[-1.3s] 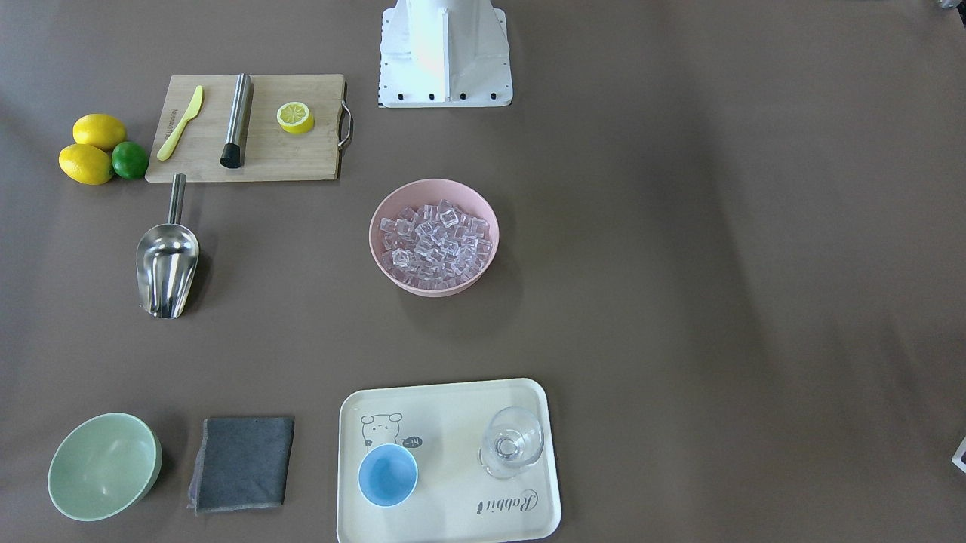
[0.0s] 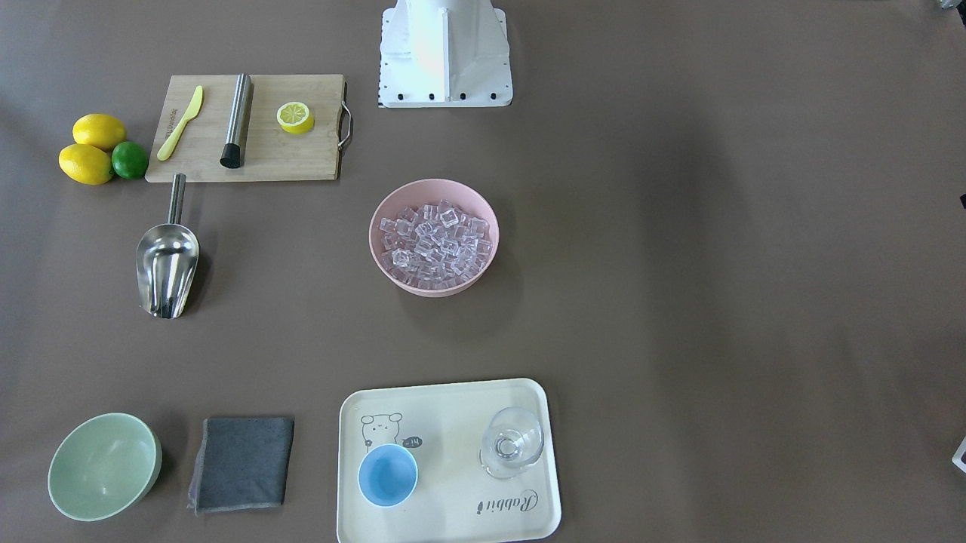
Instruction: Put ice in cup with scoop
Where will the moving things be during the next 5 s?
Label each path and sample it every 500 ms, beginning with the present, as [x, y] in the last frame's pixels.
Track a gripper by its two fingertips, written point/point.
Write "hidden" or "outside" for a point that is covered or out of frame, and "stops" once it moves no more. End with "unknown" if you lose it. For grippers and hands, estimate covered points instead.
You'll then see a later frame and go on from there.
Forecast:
metal scoop: [168, 259] [168, 259] [168, 259] [168, 259] [168, 259] [168, 259] [168, 259] [168, 259] [151, 263] [155, 268] [187, 251]
robot's left gripper: outside [925, 228]/[867, 209] [783, 253]/[735, 218] [673, 260]/[641, 217] [599, 281]/[575, 238] [552, 283]/[535, 239] [521, 282]/[512, 239] [510, 282]/[505, 239] [500, 281]/[494, 238] [488, 271]/[483, 228] [488, 271]/[483, 228]
robot's right gripper: outside outside [18, 213]/outside [147, 204]/[91, 208] [204, 196]/[151, 201] [213, 199]/[161, 203] [214, 197]/[170, 201] [195, 200]/[183, 201] [180, 202]/[168, 203] [169, 211]/[156, 215] [175, 214]/[161, 222]

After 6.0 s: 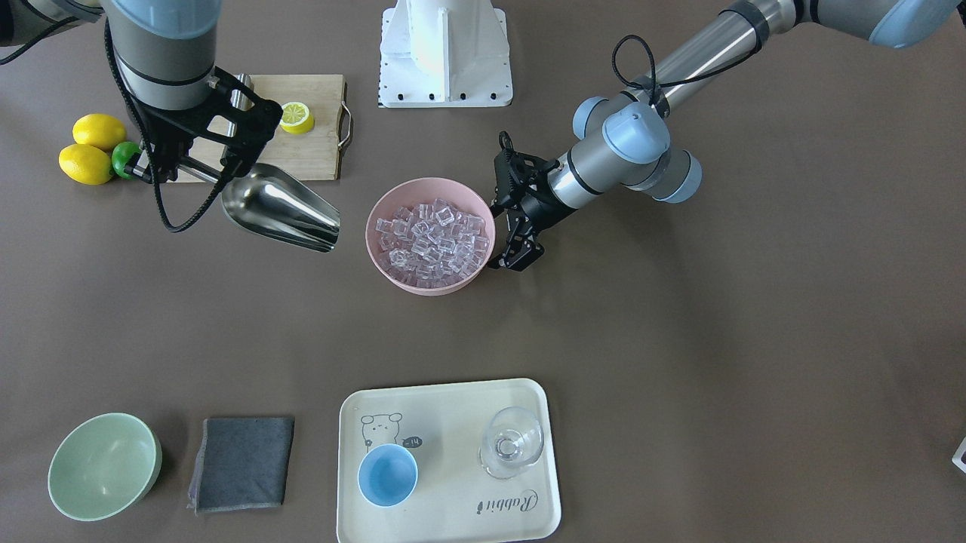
metal scoop: [269, 202] [307, 191] [327, 193] [337, 203] [349, 212] [365, 222] [380, 231] [392, 240] [396, 242] stops
small cluster of clear ice cubes: [430, 252] [430, 252] [430, 252] [430, 252] [431, 252] [433, 254] [436, 256] [443, 261] [446, 264] stops
robot's right gripper: [180, 162]/[171, 175] [214, 161]/[210, 175] [244, 162]/[242, 176] [259, 171]/[256, 185] [268, 177]/[265, 191] [290, 186]/[286, 199] [310, 197]/[306, 210] [326, 211]/[321, 222] stops

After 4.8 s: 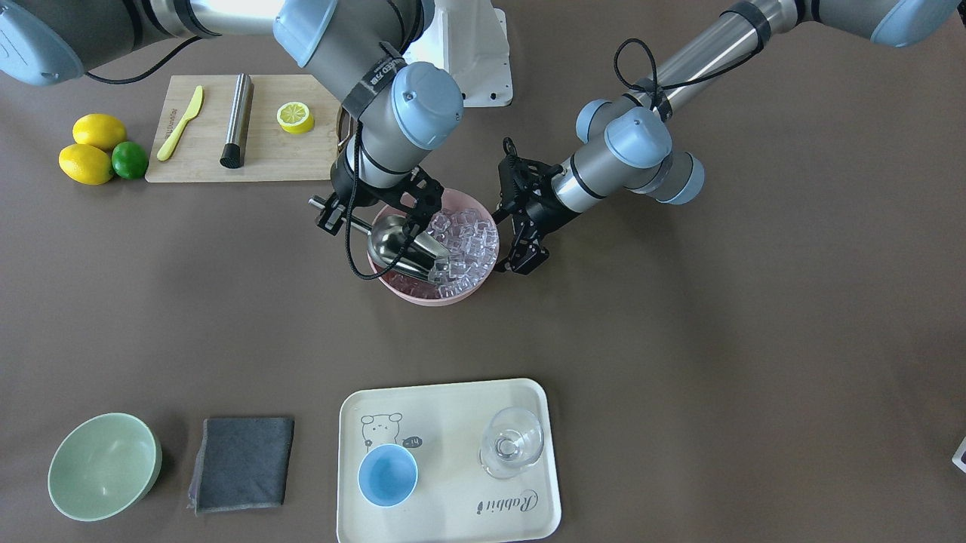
metal scoop: [400, 244] [403, 246] [406, 248] [408, 250] [410, 250] [414, 248] [414, 242] [414, 236] [381, 250] [322, 297] [263, 360]
small cluster of clear ice cubes: [448, 265] [450, 268] [451, 271] [451, 271] [452, 271] [452, 267] [447, 259] [441, 252] [401, 263] [338, 309] [280, 373]
robot's left gripper: [495, 276]/[489, 234] [501, 285]/[493, 242] [495, 295]/[487, 251] [488, 294]/[480, 250] [490, 295]/[482, 251] [489, 295]/[481, 251] [490, 295]/[482, 251] [485, 297]/[477, 252] [484, 297]/[477, 252] [492, 299]/[485, 253] [572, 303]/[555, 253]
robot's right gripper: [330, 212]/[324, 222] [333, 213]/[327, 223] [339, 215]/[332, 225] [339, 217]/[332, 227] [343, 219]/[336, 229] [348, 217]/[341, 227] [342, 212]/[334, 221] [353, 210]/[344, 219] [336, 211]/[326, 220] [285, 249]/[273, 258] [245, 286]/[230, 293]

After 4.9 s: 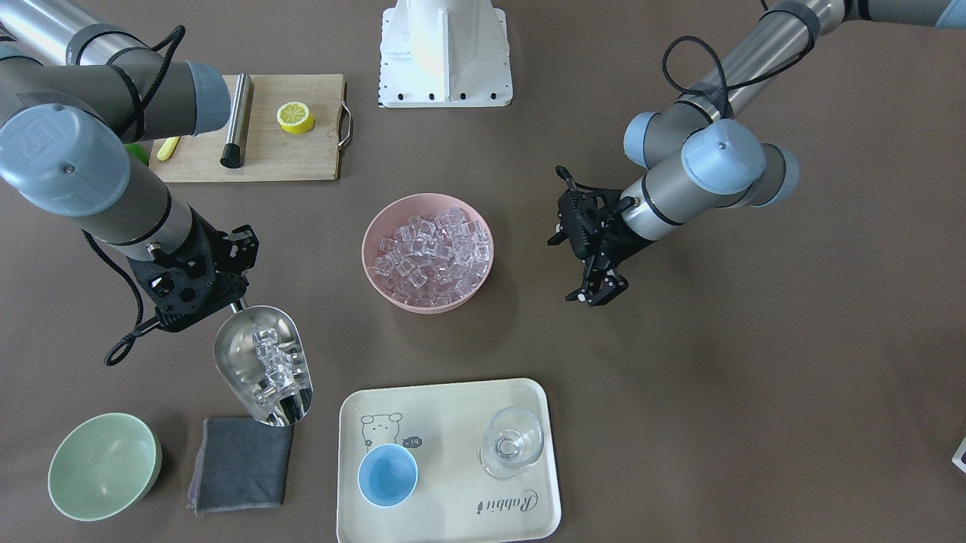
metal scoop: [260, 356] [278, 375] [297, 394] [315, 412] [329, 416] [342, 419] [351, 422] [337, 421] [324, 419] [286, 405] [180, 355]
small cluster of clear ice cubes: [276, 368] [296, 393] [317, 419] [337, 443] [355, 455] [373, 467] [388, 477] stops
robot's left gripper: [548, 303]/[534, 255] [712, 299]/[672, 252] [892, 282]/[830, 248] outside/[916, 224] outside/[960, 195] outside outside outside outside stops
robot's right gripper: [246, 281]/[232, 289] [257, 295]/[241, 302] [268, 305]/[252, 312] [276, 311]/[260, 319] [284, 318]/[269, 326] [294, 322]/[279, 331] [290, 324]/[275, 333] [283, 321]/[268, 331] [281, 317]/[266, 328] [232, 309]/[215, 319] [147, 256]/[129, 264]

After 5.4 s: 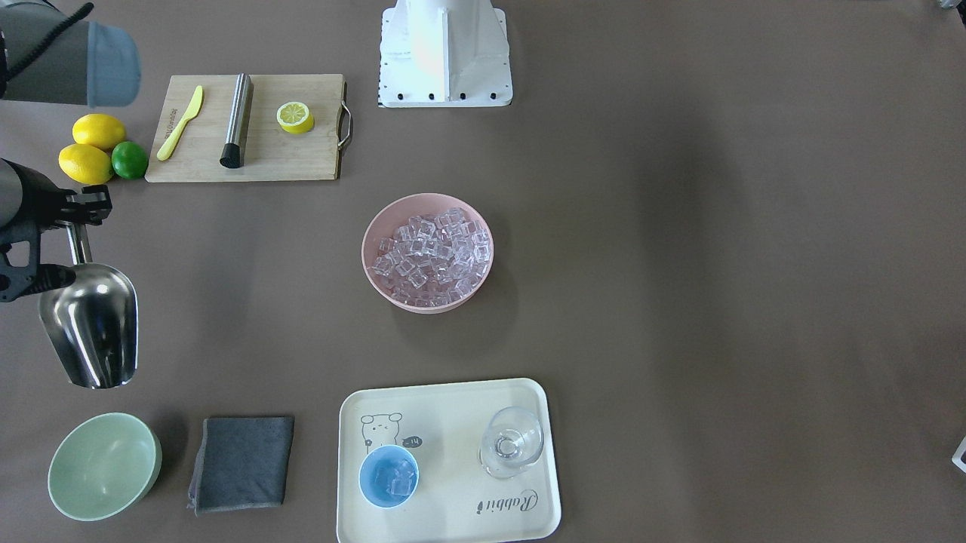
metal scoop: [89, 312] [110, 297] [132, 282] [151, 268] [153, 266] [161, 274] stops
robot's right gripper: [97, 216]/[80, 219] [122, 193]/[105, 194] [165, 188]/[150, 188] [176, 195]/[162, 195] [176, 195]/[163, 195] [187, 208]/[174, 208] [192, 208]/[178, 208] [197, 209]/[173, 208] [185, 225]/[130, 222] [33, 254]/outside outside

